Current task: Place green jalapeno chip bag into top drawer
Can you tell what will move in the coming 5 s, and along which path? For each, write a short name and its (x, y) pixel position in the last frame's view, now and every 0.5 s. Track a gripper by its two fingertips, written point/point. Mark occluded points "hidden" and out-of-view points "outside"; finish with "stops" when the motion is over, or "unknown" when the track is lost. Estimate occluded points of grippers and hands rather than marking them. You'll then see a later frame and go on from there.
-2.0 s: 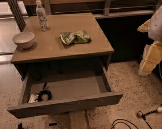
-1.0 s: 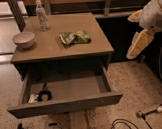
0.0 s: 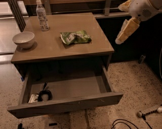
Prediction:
robot gripper with yellow fingers: (118, 42)/(119, 8) (109, 40)/(112, 8) (97, 38)/(101, 8) (88, 38)/(92, 11) (83, 39)/(88, 15) (80, 41)/(85, 18) (77, 42)/(82, 20) (75, 39)/(78, 26) (75, 35)/(75, 32) stops

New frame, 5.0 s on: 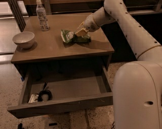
green jalapeno chip bag: (75, 37) (75, 41) (74, 47) (73, 53) (74, 54) (75, 61) (74, 71) (75, 81) (77, 87) (78, 87) (78, 84)
robot gripper with yellow fingers: (74, 34)/(75, 33) (75, 36)/(75, 34) (74, 42)/(74, 40) (73, 47)/(73, 45) (75, 49)/(75, 47) (75, 55)/(75, 52) (73, 63)/(73, 60) (74, 73)/(74, 71) (76, 81)/(76, 79) (77, 81)/(77, 79) (78, 78)/(77, 76)

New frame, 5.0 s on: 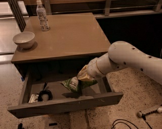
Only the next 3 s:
green jalapeno chip bag: (78, 84) (76, 80) (75, 79) (73, 79) (73, 79) (73, 79) (72, 82)
robot gripper with yellow fingers: (78, 78)/(77, 76) (76, 75)/(75, 73) (74, 74)/(74, 72) (73, 75)/(73, 73) (73, 75)/(73, 73) (73, 75)/(73, 73) (73, 80)/(73, 69)

